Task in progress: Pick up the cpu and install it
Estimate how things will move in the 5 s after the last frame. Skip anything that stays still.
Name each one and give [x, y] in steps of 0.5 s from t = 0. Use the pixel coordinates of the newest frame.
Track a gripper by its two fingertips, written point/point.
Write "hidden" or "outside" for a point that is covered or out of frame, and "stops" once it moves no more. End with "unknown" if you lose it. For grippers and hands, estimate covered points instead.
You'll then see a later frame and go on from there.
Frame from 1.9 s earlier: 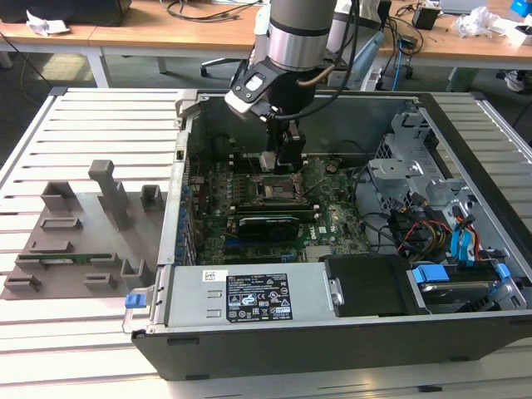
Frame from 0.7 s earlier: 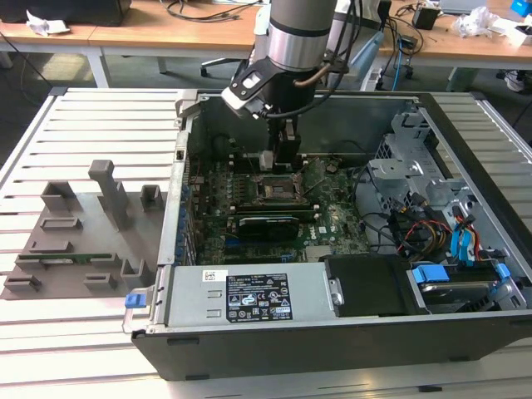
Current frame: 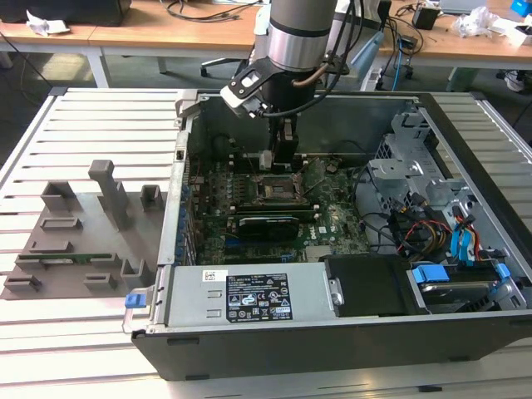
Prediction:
silver square CPU: [273, 159] [273, 159] [273, 160] [273, 162] [273, 164] [273, 166] [273, 168] [273, 171] [275, 176] [276, 179] [277, 182]
gripper: [276, 173]/[274, 155] [276, 173]/[274, 155] [277, 173]/[274, 155] [277, 174]/[274, 156] [277, 176]/[274, 159] [276, 179]/[274, 161] [276, 181]/[274, 163] [276, 184]/[274, 167] [278, 190]/[275, 172] [280, 192]/[276, 175] [280, 194]/[277, 177]

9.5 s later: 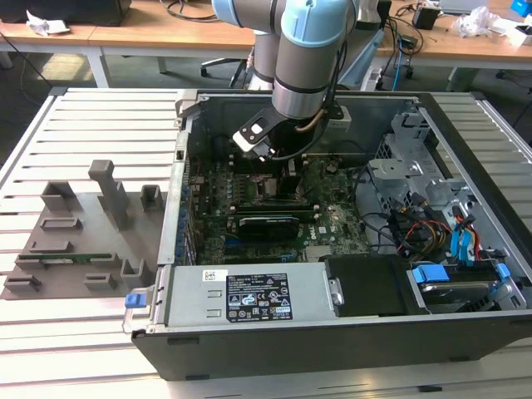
gripper: [280, 199]/[278, 182] [281, 201]/[277, 180] [281, 201]/[277, 179] [282, 195]/[278, 174] [281, 190]/[278, 174] [281, 183]/[279, 176] [280, 176]/[280, 176] [281, 170]/[281, 170] [282, 168]/[282, 168] [282, 165]/[282, 165] [282, 162]/[282, 161]

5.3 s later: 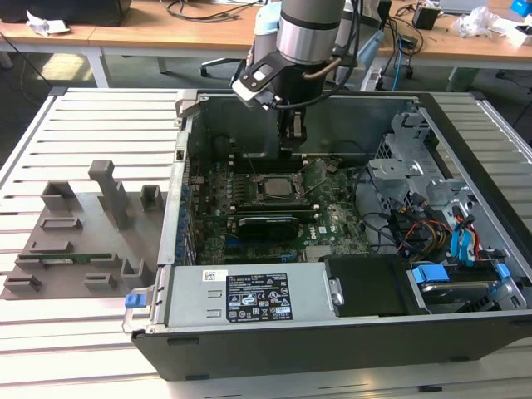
gripper: [283, 160]/[283, 159] [284, 153]/[283, 153] [284, 148]/[284, 148] [285, 143]/[285, 143] [285, 143]/[285, 143] [285, 142]/[285, 142] [285, 142]/[285, 142] [285, 142]/[285, 142] [288, 142]/[287, 142] [294, 142]/[294, 142] [299, 143]/[299, 142]

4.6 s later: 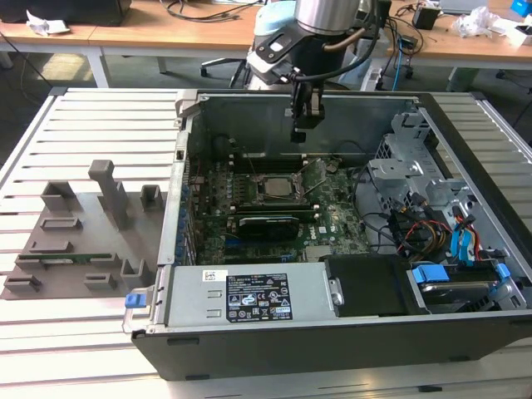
gripper: [295, 142]/[295, 142] [299, 143]/[299, 142] [303, 143]/[303, 143] [307, 143]/[307, 143] [310, 143]/[310, 143] [316, 144]/[316, 144] [319, 145]/[319, 145] [319, 146]/[319, 145] [320, 149]/[320, 148] [327, 151]/[327, 151] [332, 155]/[332, 155]

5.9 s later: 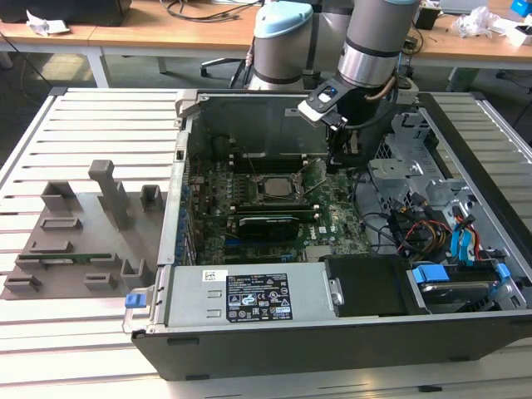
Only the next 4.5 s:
metal CPU socket retention bracket: [312, 175] [311, 175] [311, 175] [310, 174] [306, 173] [304, 173] [302, 172] [300, 172] [295, 174] [283, 183]
gripper: [332, 171]/[332, 170] [328, 171]/[328, 171] [327, 171]/[327, 171] [324, 171]/[324, 171] [320, 171]/[320, 171] [317, 172]/[317, 171] [314, 172]/[313, 171] [310, 172]/[310, 171] [305, 172]/[305, 172] [302, 172]/[302, 172]

